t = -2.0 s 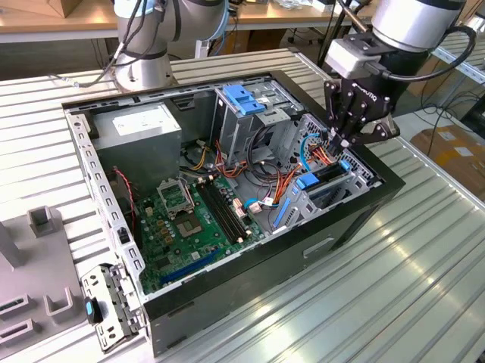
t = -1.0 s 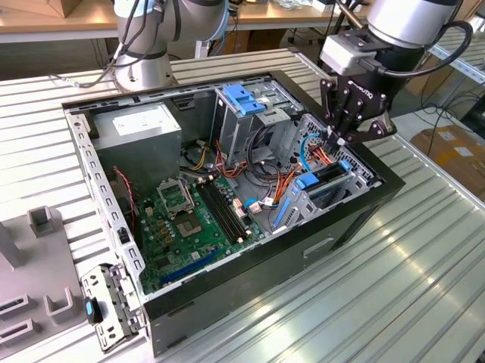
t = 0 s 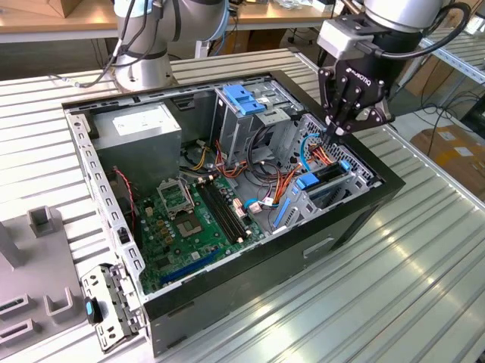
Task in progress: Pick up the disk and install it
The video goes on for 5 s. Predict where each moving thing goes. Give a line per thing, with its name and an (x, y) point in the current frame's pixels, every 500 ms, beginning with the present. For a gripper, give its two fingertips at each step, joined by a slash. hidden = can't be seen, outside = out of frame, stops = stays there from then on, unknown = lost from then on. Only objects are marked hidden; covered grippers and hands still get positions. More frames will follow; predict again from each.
gripper: (330, 139)/(331, 139) (328, 135)/(328, 136) (325, 132)/(325, 133) (324, 131)/(325, 131) (325, 129)/(325, 129) (323, 128)/(324, 128) (319, 126)/(328, 132) (319, 128)/(328, 134) (319, 132)/(328, 138) (322, 136)/(324, 137) (322, 137)/(325, 138)

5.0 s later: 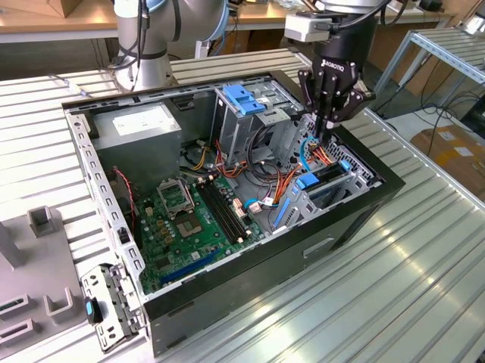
gripper: (322, 137)/(325, 138) (321, 138)/(326, 141) (323, 140)/(325, 141) (323, 142)/(326, 144) (325, 146)/(328, 148) (325, 149)/(327, 151) (324, 152)/(327, 154) (325, 156)/(328, 158) (326, 160)/(329, 162) stops

